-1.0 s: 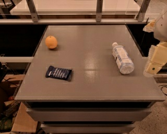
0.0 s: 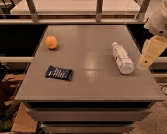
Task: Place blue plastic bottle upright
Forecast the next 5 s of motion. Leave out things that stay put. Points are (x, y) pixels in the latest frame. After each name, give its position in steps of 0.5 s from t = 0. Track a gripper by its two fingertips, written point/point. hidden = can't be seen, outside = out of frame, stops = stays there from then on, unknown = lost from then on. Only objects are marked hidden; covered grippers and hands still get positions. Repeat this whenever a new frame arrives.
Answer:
clear plastic bottle with blue-white label: (123, 59) (123, 59) (123, 59) (123, 59) (123, 59) (123, 59) (123, 59) (121, 60) (122, 61) (123, 57) (122, 50)
robot gripper with yellow fingers: (141, 68)/(145, 27) (128, 58)/(146, 30) (115, 53)/(144, 34) (109, 51)/(141, 40) (104, 51)/(138, 43) (101, 53)/(134, 47) (99, 55)/(131, 50) (104, 58)/(125, 52) (109, 58)/(123, 53) (110, 54)/(124, 49) (109, 48)/(121, 43)

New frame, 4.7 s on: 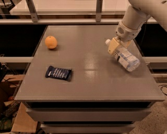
clear plastic bottle with blue-white label: (123, 56) (122, 48) (120, 39) (118, 34) (116, 33) (112, 35) (106, 35) (101, 36) (96, 39) (94, 42) (93, 43)
robot gripper with yellow fingers: (110, 53)/(124, 48) (108, 45)/(120, 40) (107, 38)/(116, 32) (105, 33)/(112, 26) (103, 32)/(110, 26) (100, 34)/(106, 26) (96, 34)/(102, 26) (92, 35)/(97, 27) (90, 39)/(94, 30) (88, 41)/(92, 33) (87, 43)/(92, 34)

